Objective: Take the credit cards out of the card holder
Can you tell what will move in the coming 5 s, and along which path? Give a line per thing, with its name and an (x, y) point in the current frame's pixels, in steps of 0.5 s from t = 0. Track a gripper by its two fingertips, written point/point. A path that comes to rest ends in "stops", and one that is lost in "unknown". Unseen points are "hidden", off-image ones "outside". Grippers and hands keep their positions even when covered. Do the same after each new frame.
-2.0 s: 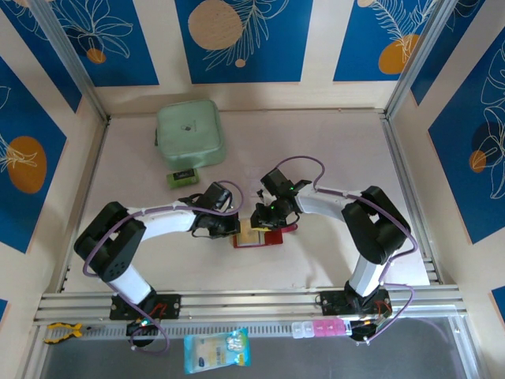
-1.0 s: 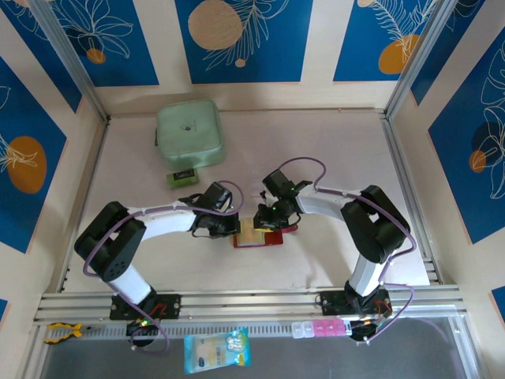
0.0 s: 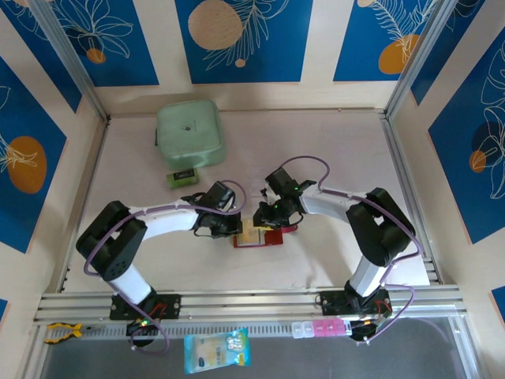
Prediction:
robot's right gripper: (257, 226)/(261, 227) (255, 228)/(259, 229) (253, 228)/(257, 229) (257, 228)/(261, 229) (259, 225)/(264, 226) (262, 227)/(266, 228) (263, 229)/(266, 230) (261, 229)/(263, 230) (265, 229)/(265, 229) (268, 226)/(269, 227) (264, 230)/(266, 231)

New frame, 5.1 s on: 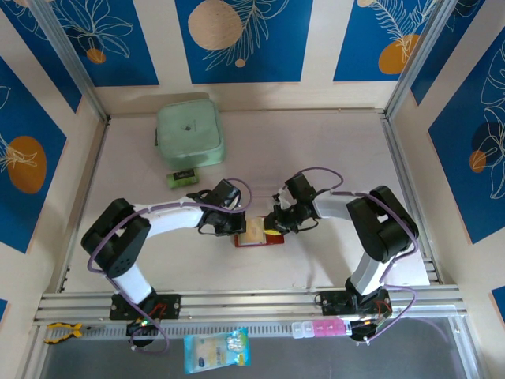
gold credit card: (253, 231) (255, 230) (259, 229) (263, 228) (267, 227) (267, 228) (266, 228) (267, 222) (267, 208) (266, 198) (265, 193)
robot's left gripper: (244, 231)/(244, 231) (245, 232)/(246, 232) (245, 232)/(246, 232) (246, 232)/(246, 232) (246, 232)/(246, 232) (246, 232)/(246, 232) (246, 231)/(246, 231) (245, 231)/(246, 231) (236, 221)/(238, 221) (231, 218)/(233, 217) (228, 217)/(229, 217)
robot's right gripper: (264, 230)/(266, 231) (261, 229)/(264, 230) (261, 230)/(262, 230) (265, 228)/(265, 228) (274, 226)/(275, 226) (272, 225)/(272, 225) (269, 227)/(271, 227) (270, 225)/(270, 225) (272, 205)/(272, 205) (273, 185)/(273, 185) (273, 173)/(273, 172)

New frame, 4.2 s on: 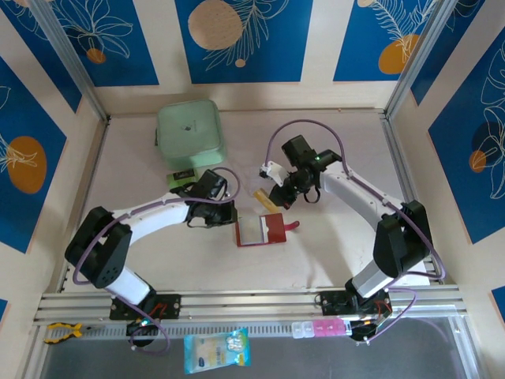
gold credit card: (267, 201) (266, 196) (264, 191) stops
robot's left gripper: (234, 220)/(235, 219) (229, 218)/(231, 218) (228, 217)/(229, 217) (228, 217)/(229, 217) (231, 215)/(232, 215) (239, 224)/(240, 224) (239, 233)/(239, 233) stops
robot's right gripper: (273, 201)/(273, 201) (274, 176)/(274, 175) (273, 176)/(273, 176) (274, 179)/(274, 175) (270, 175)/(273, 172) (269, 197)/(273, 197) (261, 211)/(268, 212) (252, 220)/(259, 222) (251, 228)/(257, 230) (254, 228)/(259, 229) (258, 229)/(262, 230)

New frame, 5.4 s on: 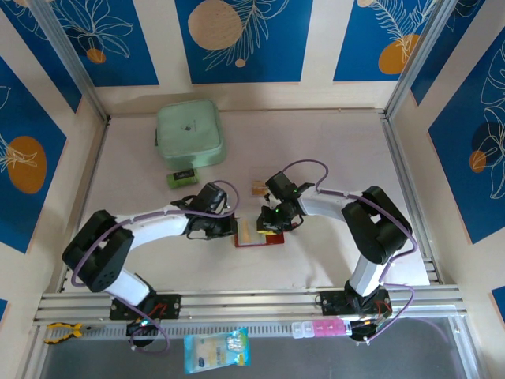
robot's left gripper: (236, 232)/(236, 231) (244, 230)/(250, 228) (251, 229)/(256, 227) (262, 224)/(268, 222) (267, 225)/(276, 223) (257, 223)/(264, 222) (241, 230)/(243, 230) (240, 231)/(240, 230) stops
robot's right gripper: (261, 230)/(265, 231) (260, 231)/(264, 232) (262, 228)/(266, 229) (274, 218)/(279, 220) (283, 218)/(288, 220) (275, 224)/(279, 225) (264, 228)/(267, 229) (261, 229)/(265, 230) (256, 226)/(261, 228) (254, 228)/(259, 229) (252, 229)/(256, 230)

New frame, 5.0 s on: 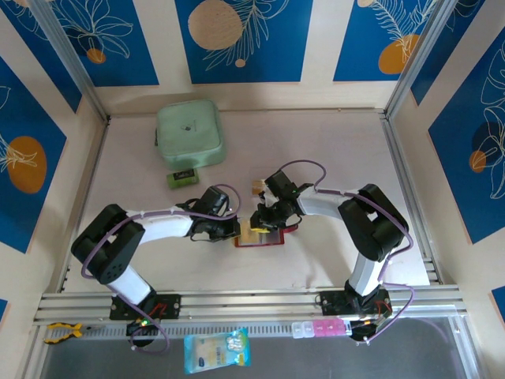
robot's right gripper: (252, 229)/(256, 230) (255, 228)/(259, 229) (258, 228)/(262, 229) (260, 223)/(264, 224) (261, 222)/(266, 224) (266, 230)/(270, 231) (262, 227)/(267, 229) (259, 225)/(264, 227) (258, 227)/(263, 229) stops

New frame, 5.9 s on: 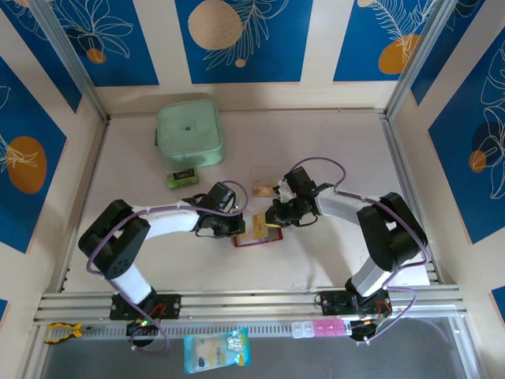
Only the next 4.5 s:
gold credit card: (260, 226) (268, 220) (275, 215) (279, 203) (273, 185) (267, 180) (266, 186) stops
robot's left gripper: (243, 232)/(244, 232) (243, 232)/(244, 232) (244, 231)/(244, 231) (243, 231)/(243, 231) (241, 230)/(243, 230) (239, 227)/(241, 227) (235, 227)/(236, 227) (234, 227)/(236, 227) (233, 228)/(234, 228) (233, 231)/(233, 231)
robot's right gripper: (266, 223)/(267, 223) (273, 221)/(273, 221) (281, 210)/(281, 210) (287, 204)/(287, 203) (277, 181)/(277, 181) (270, 172)/(270, 172) (271, 182)/(272, 180) (273, 180)/(274, 177) (260, 202)/(261, 201) (251, 214)/(251, 214)

